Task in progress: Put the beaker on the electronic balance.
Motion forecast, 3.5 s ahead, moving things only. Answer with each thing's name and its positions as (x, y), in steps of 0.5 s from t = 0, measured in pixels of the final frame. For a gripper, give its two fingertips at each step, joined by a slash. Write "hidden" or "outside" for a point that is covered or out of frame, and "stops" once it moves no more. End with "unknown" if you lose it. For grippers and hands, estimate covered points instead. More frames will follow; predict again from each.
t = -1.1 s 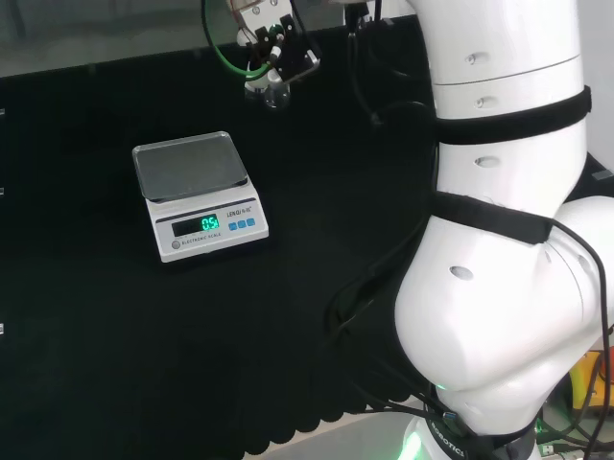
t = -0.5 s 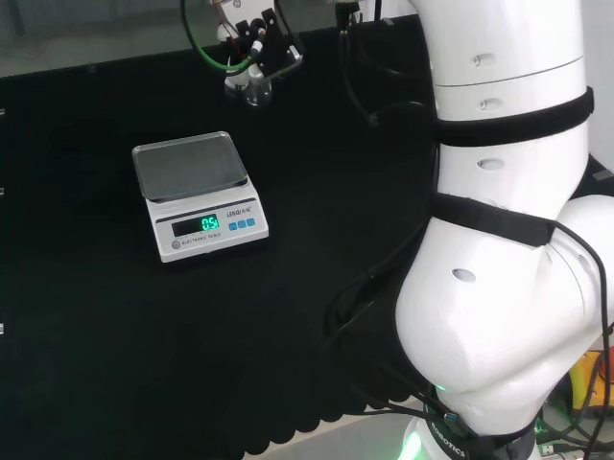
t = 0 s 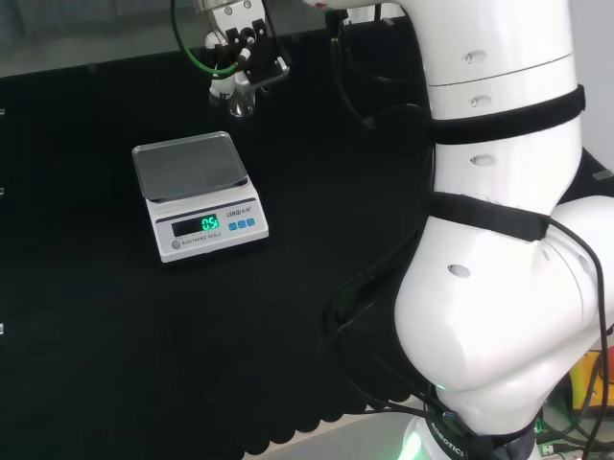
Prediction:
clear glass beaker: (242, 95) (231, 106) (218, 121) (205, 135) (192, 149) (206, 157) stops
robot gripper: (218, 100)/(261, 91) (208, 111)/(251, 102) (196, 126)/(239, 115) (183, 141)/(227, 129) (171, 156)/(215, 143) (188, 167)/(223, 149) (179, 172)/(221, 151) (127, 151)/(171, 129)

